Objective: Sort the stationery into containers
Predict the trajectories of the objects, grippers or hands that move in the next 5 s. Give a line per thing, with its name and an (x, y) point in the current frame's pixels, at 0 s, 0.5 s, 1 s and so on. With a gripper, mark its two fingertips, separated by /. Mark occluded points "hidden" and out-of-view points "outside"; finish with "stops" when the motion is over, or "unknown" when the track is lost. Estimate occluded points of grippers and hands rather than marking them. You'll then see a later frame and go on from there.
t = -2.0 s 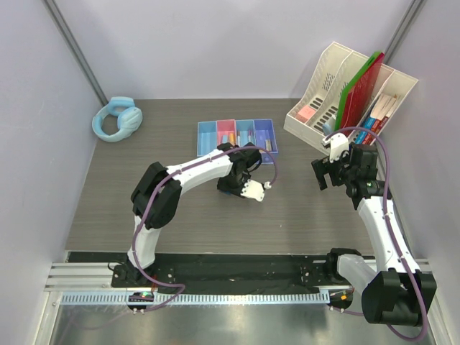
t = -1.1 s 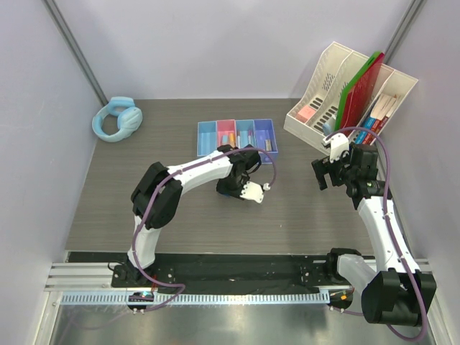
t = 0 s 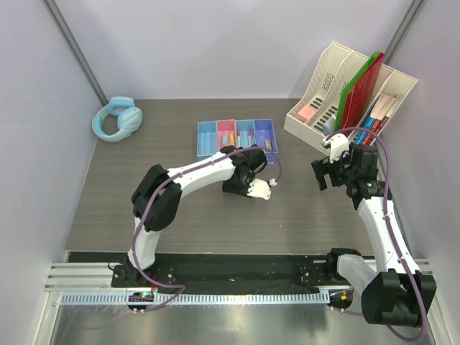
robot's left gripper: (230, 187)/(229, 191) (217, 140)/(217, 145) (200, 126)/(201, 131) (207, 133)/(208, 137) (207, 143)/(208, 147) (208, 148)/(209, 152) (207, 144)/(209, 153) (209, 142)/(211, 151) (209, 125)/(214, 137) (170, 130)/(191, 147) (170, 142)/(191, 153)
robot's right gripper: (317, 176)/(341, 165) (317, 176)/(341, 165) (317, 176)/(341, 165) (317, 176)/(341, 165) (317, 176)/(341, 165) (317, 176)/(341, 165) (317, 176)/(340, 165) (317, 176)/(340, 165) (316, 177)/(340, 166) (310, 170)/(332, 160) (286, 149)/(306, 141)

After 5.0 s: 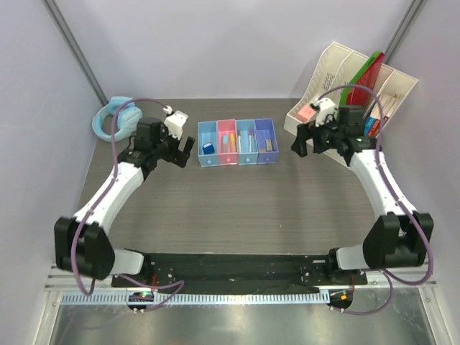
small blue pencil sharpener: (208, 149) (208, 149) (208, 149) (208, 149) (208, 149) (209, 152) (209, 159) (208, 168) stops
four-compartment pastel organizer: (238, 142) (238, 142) (238, 142) (238, 142) (238, 142) (238, 145) (239, 149) (239, 159) (237, 164) stops
robot's left gripper: (167, 143)/(189, 155) (179, 119)/(201, 128) (187, 130)/(207, 140) (187, 126)/(207, 136) (194, 127)/(213, 138) (197, 141)/(215, 153) (198, 148)/(216, 160) (198, 157)/(215, 169) (196, 159)/(213, 172) (196, 154)/(214, 168) (186, 137)/(206, 152)
robot's right gripper: (292, 148)/(312, 139) (271, 139)/(290, 133) (268, 140)/(287, 135) (267, 143)/(286, 138) (267, 144)/(285, 138) (265, 146)/(283, 140) (264, 156)/(282, 150) (260, 166)/(278, 158) (259, 174)/(277, 164) (261, 174)/(278, 163) (270, 152)/(290, 138)

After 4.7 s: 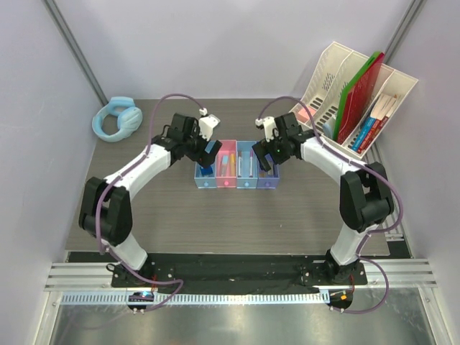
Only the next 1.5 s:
robot's left gripper: (196, 147)/(214, 161) (167, 140)/(190, 153) (151, 157)/(174, 168) (153, 160)/(175, 170)
robot's right gripper: (262, 167)/(280, 155) (286, 157)/(308, 144) (294, 177)/(315, 164) (292, 179)/(313, 166)

